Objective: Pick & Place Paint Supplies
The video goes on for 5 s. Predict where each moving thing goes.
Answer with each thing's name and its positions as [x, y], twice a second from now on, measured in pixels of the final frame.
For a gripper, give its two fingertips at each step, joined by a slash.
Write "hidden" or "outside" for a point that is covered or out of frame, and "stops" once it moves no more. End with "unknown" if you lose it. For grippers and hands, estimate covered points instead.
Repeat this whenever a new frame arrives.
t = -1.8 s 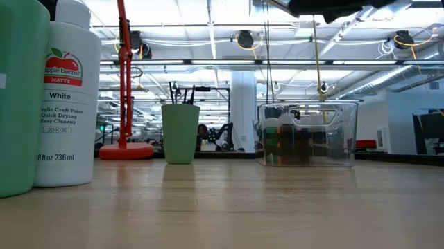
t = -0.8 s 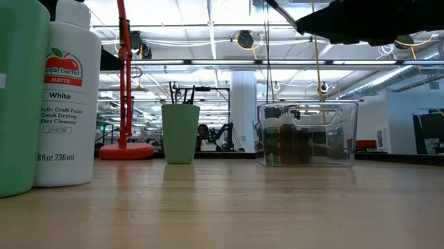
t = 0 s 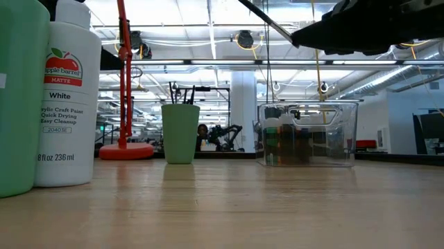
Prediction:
black paintbrush: [257, 12] [273, 2] [282, 0] hidden hidden hidden hidden hidden hidden hidden [262, 0]
robot's left gripper: [155, 67]/[154, 66] [161, 50]/[161, 49] outside outside outside outside outside outside outside outside outside
robot's right gripper: [302, 38]/[302, 38] [300, 34]/[300, 34] [303, 13]/[303, 13] outside [317, 1]/[317, 1] outside outside outside [307, 1]/[307, 1] stops

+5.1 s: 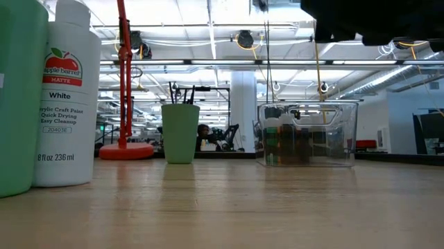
black paintbrush: [262, 0] [235, 23] [208, 46] [189, 59] [181, 58] [174, 57] [172, 69] [176, 105] [177, 123] stops
robot's left gripper: outside outside [213, 43]/[213, 43] [214, 31]/[214, 31] [204, 14]/[204, 14] [197, 27]/[197, 27] [197, 39]/[197, 39] [204, 70]/[204, 70] [207, 94]/[207, 94] [206, 94]/[211, 93] [190, 36]/[195, 21]
robot's right gripper: [307, 7]/[307, 8] [322, 5]/[314, 8] [324, 6]/[315, 9] [324, 6]/[315, 9] [324, 6]/[315, 9] [323, 7]/[315, 10] [318, 11]/[310, 14] [317, 13]/[309, 16] stops

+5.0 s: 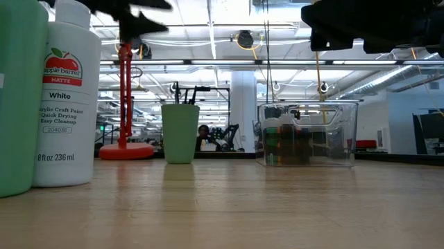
robot's left gripper: [190, 36]/[195, 21] [140, 18]/[136, 7] [145, 26]/[144, 25] [127, 33]/[127, 33] [118, 26]/[117, 26] [118, 27]/[117, 26] [123, 48]/[123, 47] [131, 37]/[130, 36] outside outside outside
robot's right gripper: [317, 15]/[309, 18] [317, 16]/[309, 19] [317, 17]/[309, 20] [318, 18]/[309, 21] [318, 18]/[309, 21] [317, 20]/[309, 23] [312, 23]/[305, 26] [310, 32]/[303, 34] [297, 45]/[291, 47] outside outside

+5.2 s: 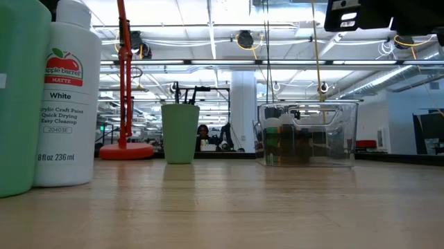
green paint bottle: [9, 90] [16, 90] [11, 89] [6, 89] [1, 89] [1, 89] [1, 89] [2, 88] [7, 87] [7, 35] [97, 0]
white paint bottle: [64, 97] [73, 97] [67, 97] [61, 97] [56, 97] stops
robot's left gripper: [109, 5]/outside [116, 18]/outside [105, 1]/outside outside [100, 16]/outside [105, 12]/outside outside [95, 3]/outside [99, 3]/outside outside outside
robot's right gripper: outside outside outside outside outside/[340, 0] stops

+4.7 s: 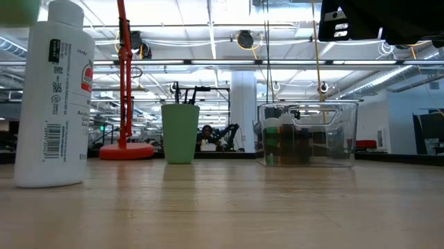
green paint bottle: [6, 0] [157, 0] [261, 27] [271, 81] [275, 111] [281, 123] stops
robot's left gripper: outside outside outside [274, 36]/[277, 32] [281, 63]/[284, 60] [289, 77]/[292, 74] [284, 75]/[295, 65] outside outside [133, 18]/[133, 17] outside
robot's right gripper: outside/[341, 1] outside/[341, 0] outside outside outside outside outside outside outside outside [334, 5]/[330, 6]

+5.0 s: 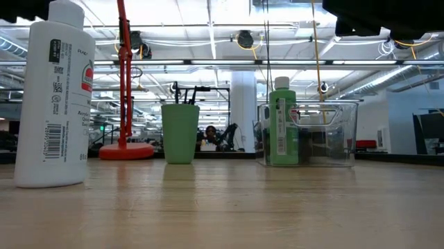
white paint bottle: [57, 97] [57, 97] [57, 97] [57, 97] [57, 97] [58, 97] [88, 67] [195, 9] [294, 27] [315, 40] [314, 68]
robot's left gripper: outside [106, 20]/[101, 17] [112, 34]/[73, 17] [135, 36]/[90, 14] [140, 40]/[89, 15] [146, 42]/[98, 20] [147, 14]/[133, 3] outside outside outside [328, 12]/[331, 8]
robot's right gripper: [334, 2]/[330, 4] [334, 2]/[330, 4] [334, 3]/[330, 4] [334, 3]/[330, 4] [334, 4]/[330, 6] [334, 4]/[330, 6] [334, 2]/[329, 4] outside outside stops

